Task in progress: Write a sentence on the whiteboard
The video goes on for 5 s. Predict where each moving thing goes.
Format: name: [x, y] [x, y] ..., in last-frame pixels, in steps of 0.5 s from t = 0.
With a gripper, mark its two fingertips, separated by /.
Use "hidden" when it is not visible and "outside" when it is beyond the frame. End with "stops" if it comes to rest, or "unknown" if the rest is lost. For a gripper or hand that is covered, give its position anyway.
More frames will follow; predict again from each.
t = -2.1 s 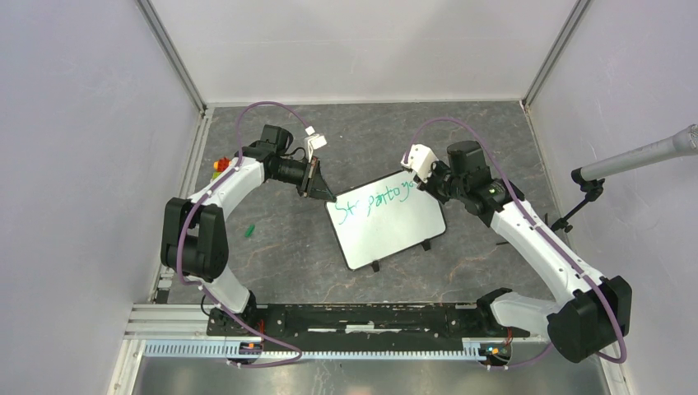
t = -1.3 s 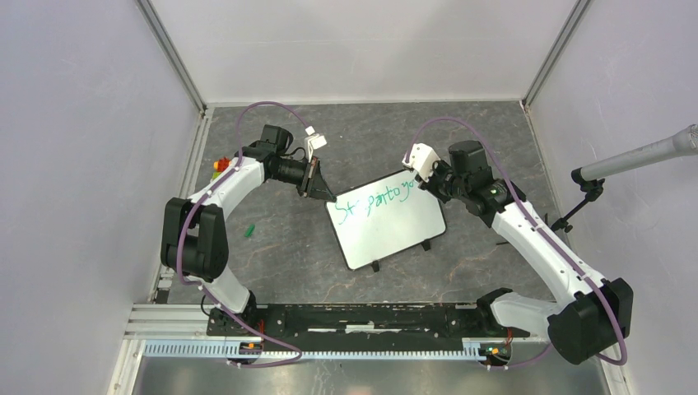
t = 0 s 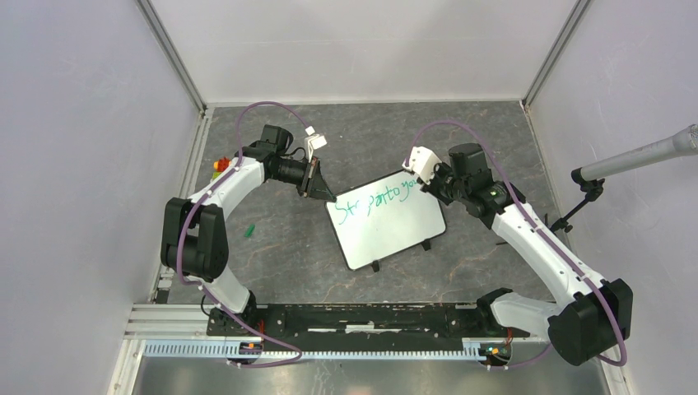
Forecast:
green whiteboard marker: [425, 187] [426, 184] [426, 185] [428, 187] [427, 184] [427, 183] [429, 189] [428, 185] [429, 182] [430, 183] [402, 215]
robot's right gripper: [430, 185]/[432, 183] [430, 182]/[431, 179] [430, 184]/[432, 182] [433, 188]/[435, 186] [432, 180]/[433, 178] [432, 180]/[434, 178] [434, 189]/[436, 187] [433, 185]/[435, 182] [436, 179]/[437, 176] [425, 181]/[426, 179] [397, 215]/[398, 212]

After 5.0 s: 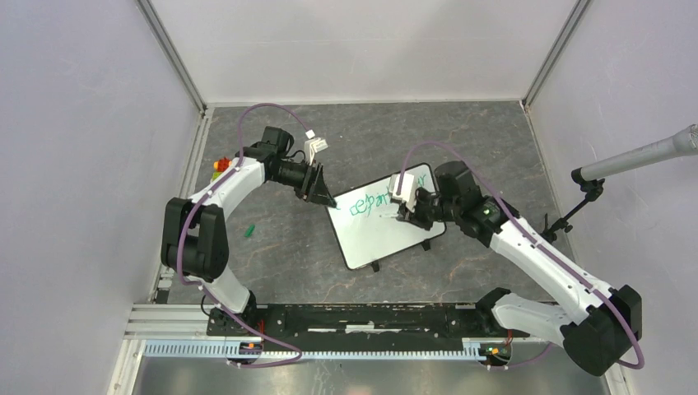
green whiteboard marker: [401, 216] [388, 231] [380, 237] [381, 240] [381, 240] [381, 237] [380, 243] [376, 260] [379, 248] [381, 241] [383, 240]
robot's right gripper: [397, 216]/[398, 213] [385, 233]/[385, 230] [374, 241]/[375, 239] [376, 240]/[376, 237] [378, 236]/[378, 234] [378, 229]/[378, 227] [380, 237]/[380, 234] [378, 259]/[378, 257] [380, 237]/[380, 234] [380, 236]/[380, 233] [384, 229]/[384, 227]

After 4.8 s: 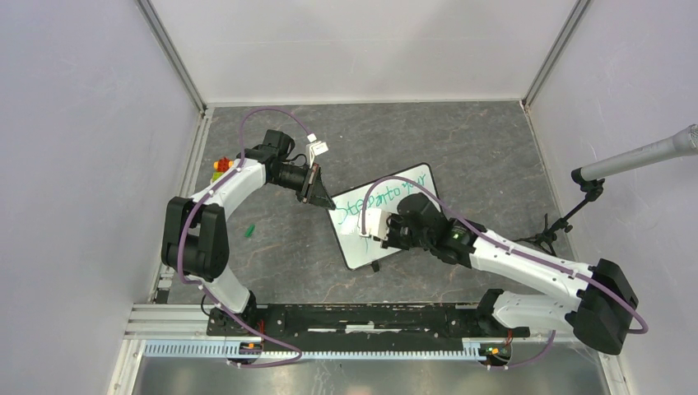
green whiteboard marker: [381, 240] [385, 239] [380, 245] [386, 240] [395, 232] stops

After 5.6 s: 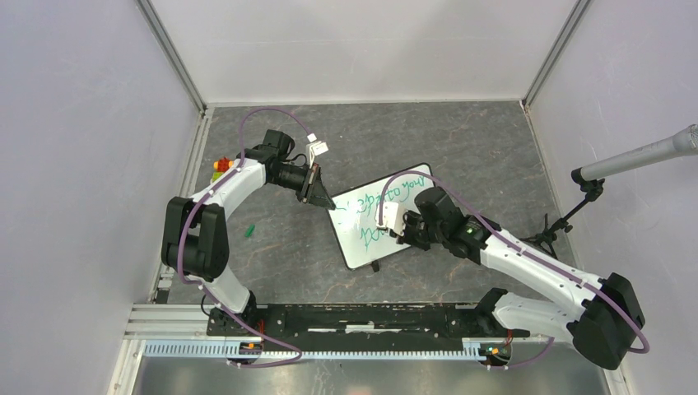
robot's right gripper: [398, 234]/[398, 231] [397, 226]/[398, 223] [401, 232]/[402, 229] [401, 227]/[401, 224] [402, 223]/[403, 221] [403, 232]/[404, 229] [405, 230]/[405, 227] [407, 221]/[407, 219] [402, 226]/[403, 223] [407, 233]/[407, 230] [407, 222]/[408, 219]

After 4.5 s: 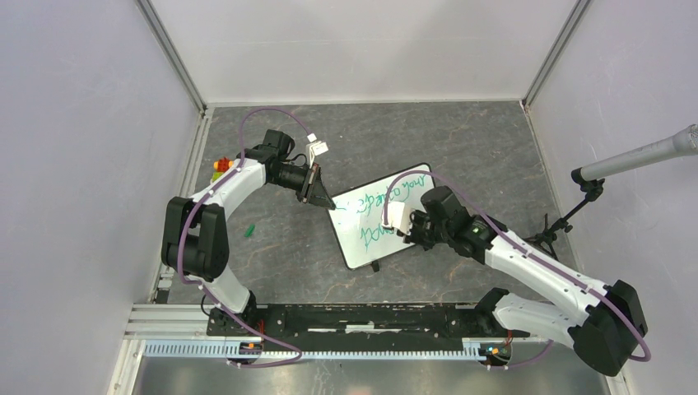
green whiteboard marker: [404, 235] [405, 225] [404, 224] [405, 227] [406, 232] [407, 228] [409, 223] [412, 225] [411, 226] [411, 224] [409, 212]
robot's left gripper: [335, 207]/[335, 207] [335, 207]/[335, 207] [335, 207]/[335, 207] [335, 207]/[335, 207] [335, 207]/[335, 207] [335, 207]/[335, 207] [335, 207]/[335, 207] [335, 207]/[335, 207] [335, 207]/[335, 207] [335, 207]/[335, 207] [331, 188]/[337, 193]
robot's right gripper: [407, 233]/[408, 230] [407, 222]/[408, 219] [409, 220]/[410, 218] [412, 223]/[413, 221] [412, 233]/[413, 230] [413, 227]/[414, 224] [416, 222]/[417, 219] [416, 225]/[417, 222] [419, 225]/[419, 222] [418, 225]/[419, 222] [405, 213]/[406, 210]

